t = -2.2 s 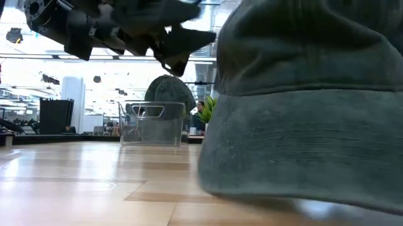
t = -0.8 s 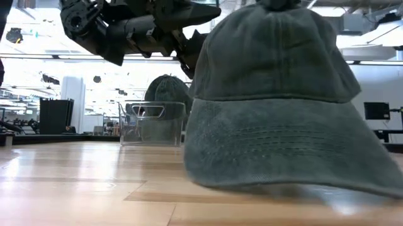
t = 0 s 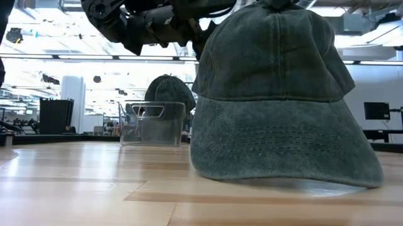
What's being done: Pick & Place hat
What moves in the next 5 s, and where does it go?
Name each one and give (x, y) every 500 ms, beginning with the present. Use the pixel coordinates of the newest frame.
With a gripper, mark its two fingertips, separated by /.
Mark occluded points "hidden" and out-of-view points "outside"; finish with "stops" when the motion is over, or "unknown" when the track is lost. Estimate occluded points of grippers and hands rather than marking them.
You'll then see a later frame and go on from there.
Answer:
dark green baseball cap: (280, 99) (264, 100) (252, 88) (244, 87) (238, 85) (231, 86) (232, 87) (183, 22) (176, 1) (175, 9) (173, 8)
robot's left gripper: (241, 25)/(232, 3) (241, 24)/(233, 2) (241, 26)/(232, 5) (241, 20)/outside (237, 5)/(237, 5) (232, 8)/(232, 8) (226, 9)/(225, 8) outside outside outside outside
robot's right gripper: (271, 11)/(269, 14) (257, 21)/(256, 23) (243, 8)/(242, 10) (242, 5)/(240, 8) (242, 0)/(239, 9) outside/(246, 22) outside/(265, 4) (294, 6)/(292, 12) (262, 43)/(263, 49) (233, 44)/(233, 52) (220, 43)/(220, 50)

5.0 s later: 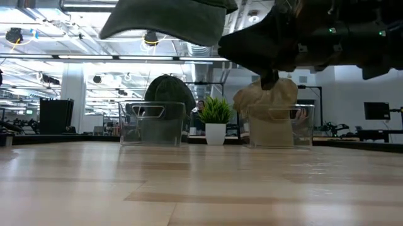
dark green baseball cap: (173, 8) (167, 7) (167, 12) (169, 15) (169, 16) (169, 17) (168, 18) (167, 19) (166, 24) (159, 30) (150, 33)
robot's right gripper: (220, 43)/(220, 50) (214, 33)/(212, 42) (212, 51)/(210, 67) (215, 65)/(212, 78) (199, 29)/(196, 48) (195, 47)/(194, 60) (183, 37)/(183, 38) (183, 37)/(183, 38) (189, 50)/(189, 50) (191, 58)/(191, 58) (178, 62)/(178, 62)

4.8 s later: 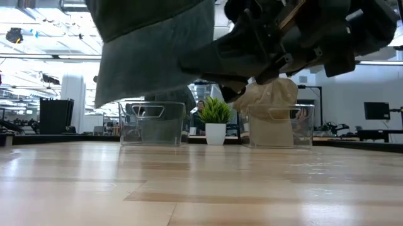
dark green baseball cap: (152, 33) (147, 34) (141, 35) (135, 36) (138, 38) (140, 39) (162, 55) (171, 51) (164, 44) (157, 37) (157, 41)
robot's left gripper: outside outside outside outside outside outside outside outside outside outside (161, 5)/(160, 4)
robot's right gripper: (182, 62)/(182, 62) (179, 66)/(179, 66) (178, 63)/(178, 64) (179, 59)/(177, 65) (186, 63)/(179, 85) (225, 49)/(211, 75) (258, 7)/(248, 29) (283, 41)/(281, 54) (296, 59)/(296, 68) (306, 66)/(305, 73) (302, 54)/(300, 61)

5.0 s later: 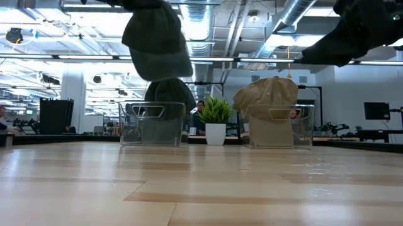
dark green baseball cap: (157, 41) (155, 55) (156, 68) (161, 79) (164, 85) (165, 92) (165, 98) (165, 101) stops
robot's left gripper: (161, 5)/(160, 4) (161, 26)/(161, 26) (160, 30)/(159, 30) (165, 45)/(164, 45) (169, 53)/(168, 53) (168, 59)/(168, 59) (168, 67)/(168, 67) (167, 75)/(166, 75) (167, 74)/(166, 75) (168, 74)/(166, 76) (167, 70)/(164, 72)
robot's right gripper: (302, 54)/(300, 61) (292, 44)/(292, 51) (285, 53)/(289, 58) (284, 55)/(289, 60) (284, 57)/(289, 61) stops

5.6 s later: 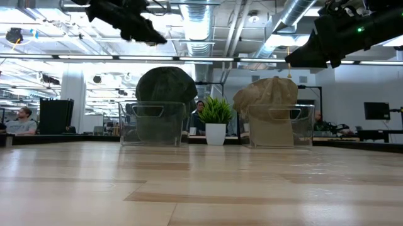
robot's left gripper: (165, 44)/(163, 45) (172, 49)/(169, 48) (170, 60)/(170, 60) (169, 81)/(169, 81) (166, 76)/(166, 76) (162, 72)/(162, 72) (158, 39)/(158, 39) (170, 29)/(170, 29) stops
robot's right gripper: (285, 60)/(290, 64) (286, 61)/(291, 65) (286, 62)/(291, 65) (286, 62)/(291, 65) (286, 62)/(291, 66) (285, 61)/(290, 65) (296, 60)/(308, 61) (295, 75)/(309, 74) (286, 85)/(298, 85) (280, 92)/(292, 92) (285, 72)/(297, 73)

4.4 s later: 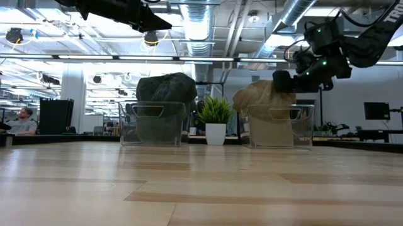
robot's left gripper: (171, 27)/(171, 27) (171, 28)/(171, 28) (171, 28)/(171, 28) outside outside (110, 26)/(110, 26) (98, 34)/(98, 34) (99, 45)/(99, 45) (101, 62)/(101, 62) (102, 70)/(102, 70) (102, 70)/(102, 70)
robot's right gripper: (281, 91)/(292, 91) (283, 76)/(295, 77) (272, 47)/(279, 52) (296, 28)/(295, 36) (318, 24)/(311, 35) (325, 27)/(312, 38) (334, 20)/(317, 32) (322, 39)/(311, 51) (324, 46)/(313, 58) stops

